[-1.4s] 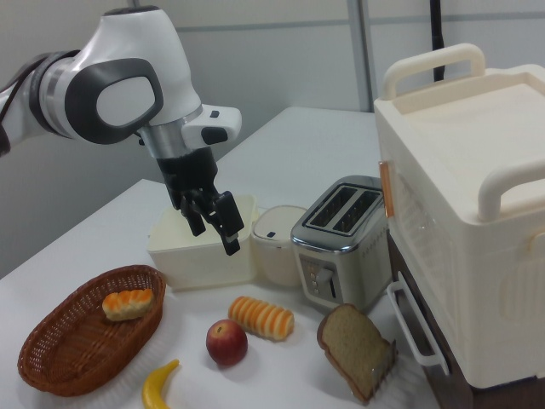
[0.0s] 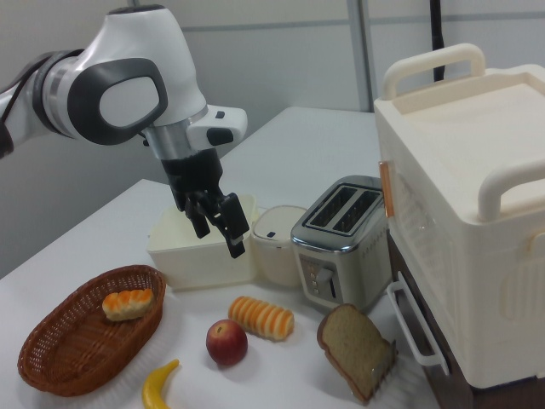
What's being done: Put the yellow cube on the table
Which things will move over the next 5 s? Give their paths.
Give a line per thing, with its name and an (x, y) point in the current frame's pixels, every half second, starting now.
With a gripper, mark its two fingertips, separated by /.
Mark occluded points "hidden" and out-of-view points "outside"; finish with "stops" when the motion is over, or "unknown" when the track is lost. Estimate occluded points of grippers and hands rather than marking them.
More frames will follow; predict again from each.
gripper: (238, 255)/(206, 237) (243, 262)/(212, 242) (244, 274)/(215, 249) (315, 365)/(294, 319) outside/(332, 361) outside/(352, 393) outside/(365, 407) outside outside outside outside

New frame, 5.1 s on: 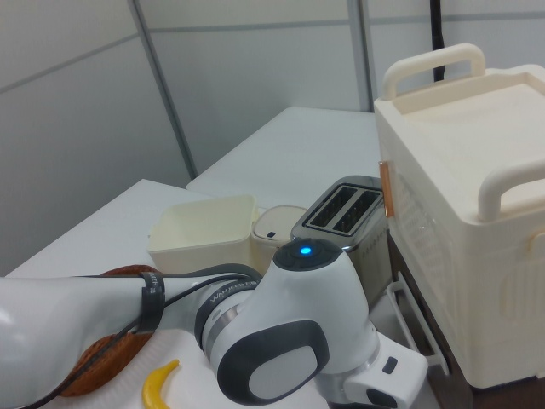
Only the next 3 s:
gripper: outside outside/(338, 398) (307, 374)/(292, 357) (309, 374)/(284, 345) (296, 335)/(272, 307) (228, 267)/(203, 248) (220, 263)/(193, 245)

